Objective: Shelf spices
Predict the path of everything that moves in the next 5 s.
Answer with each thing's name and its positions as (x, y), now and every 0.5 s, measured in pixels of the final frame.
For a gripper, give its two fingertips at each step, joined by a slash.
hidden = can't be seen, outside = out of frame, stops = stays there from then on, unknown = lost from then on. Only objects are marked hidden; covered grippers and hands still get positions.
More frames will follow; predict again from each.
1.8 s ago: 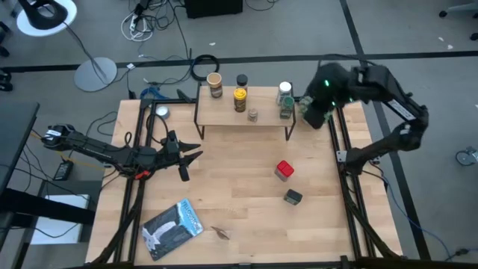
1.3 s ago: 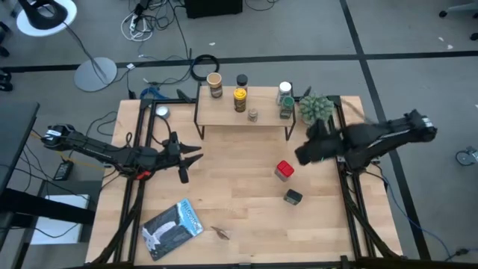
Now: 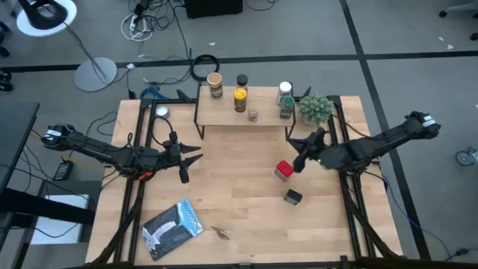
robot's right gripper: (288, 140)/(288, 140) (289, 126)/(289, 126) (286, 118)/(286, 118) (289, 114)/(289, 114) (289, 113)/(289, 113) (288, 112)/(288, 112) (292, 123)/(292, 123) (297, 149)/(297, 149) (299, 165)/(299, 165) (303, 171)/(306, 169) (289, 168)/(301, 158)

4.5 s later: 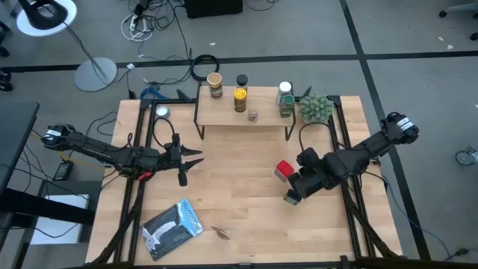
robot's right gripper: (303, 171)/(306, 169) (289, 168)/(301, 158) (282, 176)/(293, 165) (281, 173)/(289, 164) (279, 174)/(287, 165) (280, 174)/(287, 167) (283, 166)/(287, 164) (290, 162)/(293, 160) (304, 174)/(316, 168) (303, 178)/(321, 172) (286, 173)/(302, 165)

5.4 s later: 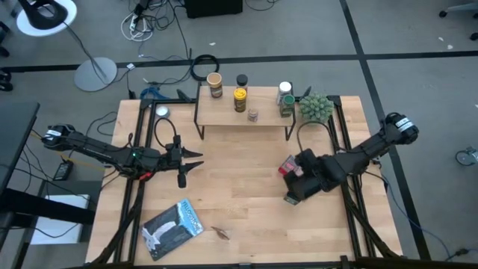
red-lidded spice tin: (289, 167) (289, 167) (289, 167) (289, 167) (289, 167) (289, 167) (284, 167) (274, 167) (269, 167) stops
robot's left gripper: (203, 155)/(204, 161) (203, 155)/(204, 162) (207, 160)/(207, 166) (233, 168)/(232, 175) (265, 173)/(265, 177) (267, 173)/(267, 173) (262, 175)/(262, 175) (259, 175)/(259, 175) (257, 169)/(257, 169) (246, 163)/(246, 163) (249, 172)/(249, 172)
robot's right gripper: (291, 173)/(307, 165) (300, 184)/(315, 179) (295, 169)/(310, 165) (304, 170)/(318, 166) (309, 169)/(317, 167) (308, 158)/(308, 158) (295, 158)/(295, 158) (278, 158)/(278, 158) (276, 159)/(276, 159) (292, 160)/(292, 160) (281, 159)/(281, 159)

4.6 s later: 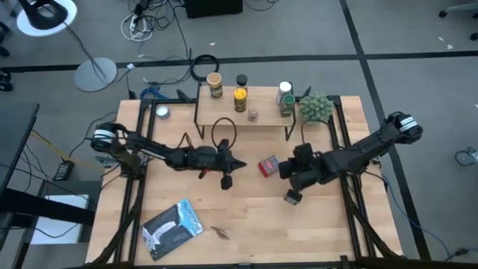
red-lidded spice tin: (268, 166) (268, 166) (268, 166) (273, 160) stops
robot's left gripper: (246, 164)/(246, 164) (249, 172)/(249, 172) (249, 174)/(249, 174) (250, 174)/(250, 174) (249, 175)/(249, 175) (239, 167)/(239, 167) (210, 156)/(210, 156) (201, 156)/(201, 156) stops
robot's right gripper: (289, 159)/(289, 159) (278, 160)/(278, 160) (279, 161)/(279, 161) (287, 164)/(287, 164) (285, 167)/(285, 167) (295, 168)/(295, 168) (295, 165)/(295, 164) (289, 165)/(293, 161) (275, 173)/(278, 159) (273, 166)/(277, 148) (274, 160)/(275, 145)

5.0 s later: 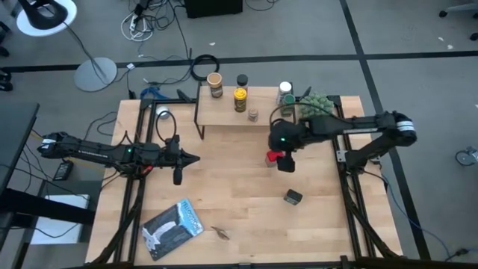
red-lidded spice tin: (274, 158) (274, 158) (274, 158) (274, 158) (274, 158) (274, 156) (271, 147) (266, 121) (263, 94) (261, 86) (262, 91)
robot's right gripper: (274, 160)/(275, 145) (276, 165)/(273, 151) (274, 162)/(272, 149) (278, 163)/(276, 150) (277, 162)/(275, 152) (279, 162)/(277, 152) (276, 153)/(275, 142) (270, 126)/(270, 114) (267, 97)/(270, 84) (263, 92)/(266, 81) (263, 96)/(265, 85)

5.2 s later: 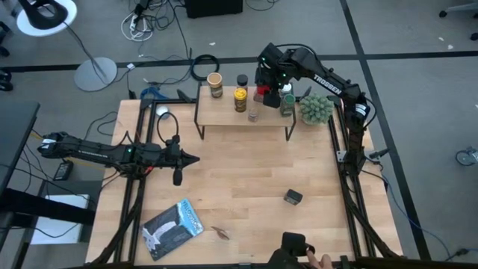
robot's right gripper: (265, 97)/(267, 87) (265, 100)/(267, 90) (263, 99)/(265, 87) (262, 91)/(264, 79) (269, 104)/(269, 103) (291, 138)/(291, 138) (273, 151)/(273, 151) (258, 127)/(258, 127) (267, 104)/(267, 104) (271, 95)/(271, 95) (269, 99)/(269, 99)

